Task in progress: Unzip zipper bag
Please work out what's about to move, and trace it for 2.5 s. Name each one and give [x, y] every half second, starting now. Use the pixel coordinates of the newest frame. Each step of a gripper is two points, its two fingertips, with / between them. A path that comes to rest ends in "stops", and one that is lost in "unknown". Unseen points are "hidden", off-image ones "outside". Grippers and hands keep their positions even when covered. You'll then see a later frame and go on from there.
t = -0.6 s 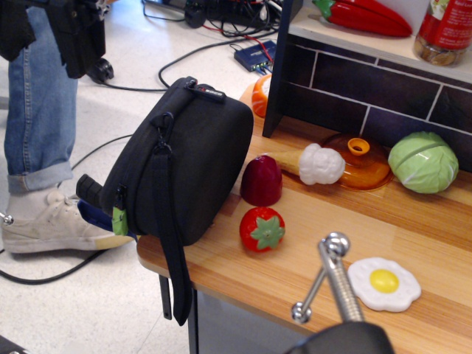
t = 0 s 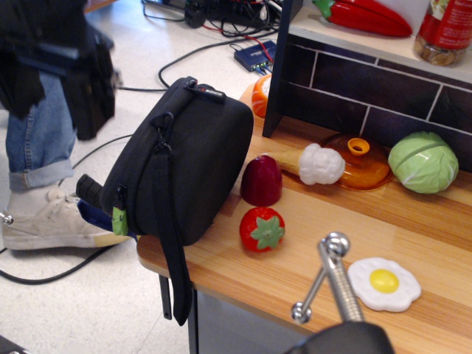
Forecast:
black robot gripper: [20, 116]/[86, 138] [44, 208]/[107, 233] [60, 238]/[118, 263] [78, 234]/[124, 255] [95, 226]/[116, 237] [103, 213]/[118, 219]

